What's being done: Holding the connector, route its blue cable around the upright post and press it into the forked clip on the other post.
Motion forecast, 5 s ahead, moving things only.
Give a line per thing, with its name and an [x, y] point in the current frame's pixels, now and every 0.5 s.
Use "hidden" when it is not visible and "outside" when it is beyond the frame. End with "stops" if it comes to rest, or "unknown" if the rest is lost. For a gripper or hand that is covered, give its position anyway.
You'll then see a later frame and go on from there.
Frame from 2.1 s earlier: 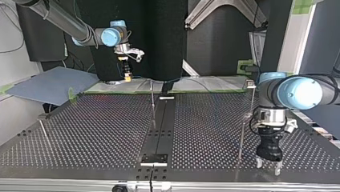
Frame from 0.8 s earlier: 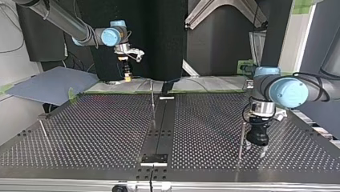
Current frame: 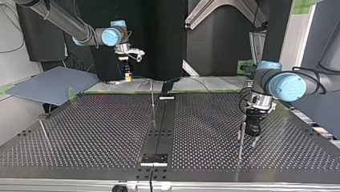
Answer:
robot's left gripper: [248, 141] [256, 138] [255, 132] [256, 118] [271, 129] [284, 140] [269, 146] [246, 139] [246, 123] [248, 114] [249, 109]

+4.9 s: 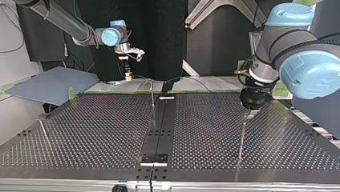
robot's left gripper: [248, 110] [257, 106] [259, 106] [259, 106] [257, 110] [237, 103] [225, 95] [218, 105] [214, 114] [215, 122] [217, 128]

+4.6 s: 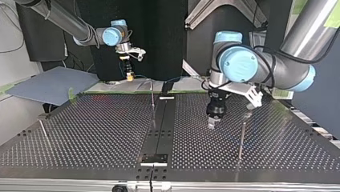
robot's left gripper: [215, 123] [218, 129] [218, 135] [220, 136] [217, 130] [219, 124] [217, 121] [213, 111] [212, 105] [208, 96] [203, 93]

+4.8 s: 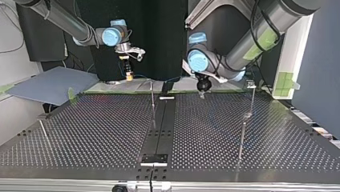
robot's left gripper: [205, 94] [202, 93] [201, 87] [194, 85] [185, 84] [179, 82] [175, 81] [174, 82] [173, 81] [172, 82] [177, 84]
robot's right gripper: [130, 76] [129, 77] [129, 77] [129, 77] [129, 77] [129, 77] [130, 77] [133, 77] [137, 75] stops

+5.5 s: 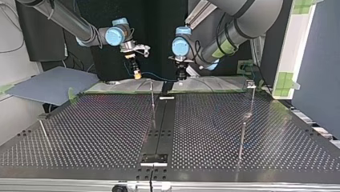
blue cable with connector: [215, 95] [213, 95] [210, 96] [206, 96] [203, 98] [201, 100] [199, 101] [198, 102] [196, 104] stops
robot's left gripper: [181, 84] [178, 83] [176, 80] [172, 82] [170, 82] [169, 85] [170, 88] [171, 92] [171, 98] [172, 97] [171, 92]
robot's right gripper: [138, 75] [136, 74] [135, 71] [130, 73] [126, 76] [123, 78] [121, 80] [120, 83] [117, 87] stops

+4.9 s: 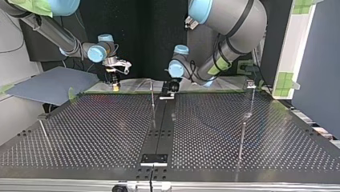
robot's left gripper: [172, 94] [166, 88] [161, 84] [157, 80] [155, 79] [154, 79] [155, 79] [156, 79] [162, 76] [167, 71] [172, 64]

